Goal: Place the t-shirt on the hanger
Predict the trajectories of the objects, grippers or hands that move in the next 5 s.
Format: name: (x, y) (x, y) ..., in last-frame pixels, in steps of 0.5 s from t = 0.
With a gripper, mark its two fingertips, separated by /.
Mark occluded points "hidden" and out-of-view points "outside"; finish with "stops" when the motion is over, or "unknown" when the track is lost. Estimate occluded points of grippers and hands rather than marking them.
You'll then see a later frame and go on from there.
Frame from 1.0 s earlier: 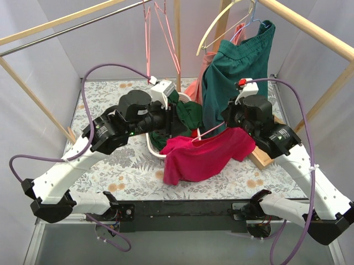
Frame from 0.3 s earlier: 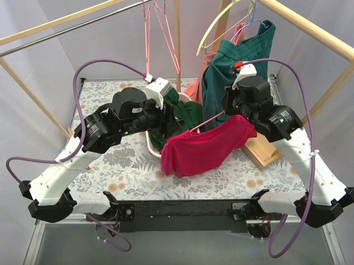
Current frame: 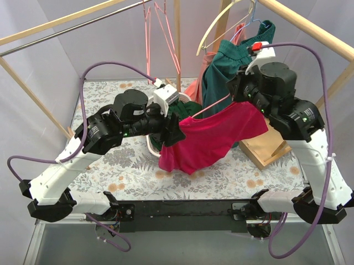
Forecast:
magenta t-shirt: (210, 137) (208, 140) (207, 141) (198, 124) (183, 93) (161, 80) (100, 105) (90, 121) (106, 130) (113, 132) (110, 125)
pink wire hanger: (213, 112) (213, 117) (213, 116) (199, 95) (172, 57) (124, 31) (59, 55) (66, 74) (95, 83) (104, 80) (97, 65)
robot's left gripper: (176, 127)/(185, 136) (193, 134)/(194, 136) (199, 126)/(201, 128) (194, 119)/(196, 120) (176, 95)/(177, 97) (119, 66)/(120, 68) (40, 102)/(40, 103) (70, 115)/(72, 115) (99, 114)/(101, 114) (114, 104)/(116, 103) (104, 86)/(106, 85)
robot's right gripper: (228, 83)/(228, 83) (223, 89)/(223, 89) (218, 90)/(218, 90) (213, 81)/(213, 80) (225, 82)/(239, 73) (210, 105)/(224, 97) (173, 122)/(173, 122) (148, 149)/(149, 148) (155, 150)/(161, 144) (161, 154)/(167, 147) (164, 154)/(170, 147)

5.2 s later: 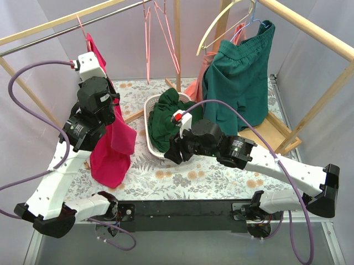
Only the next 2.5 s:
magenta t-shirt: (109, 121) (106, 117) (103, 114) stops
pink wire hanger: (93, 60) (81, 54) (72, 53) (74, 56) stops
robot's left gripper: (102, 81)/(104, 80) (92, 69)/(94, 68) (85, 71)/(87, 70) (73, 80)/(96, 67) (87, 60)/(110, 49) (172, 98)/(195, 100)
robot's right gripper: (164, 155)/(171, 148) (165, 156)/(171, 149) (165, 157)/(172, 150) (164, 157)/(172, 148) (168, 151)/(181, 139) (195, 145)/(212, 138)

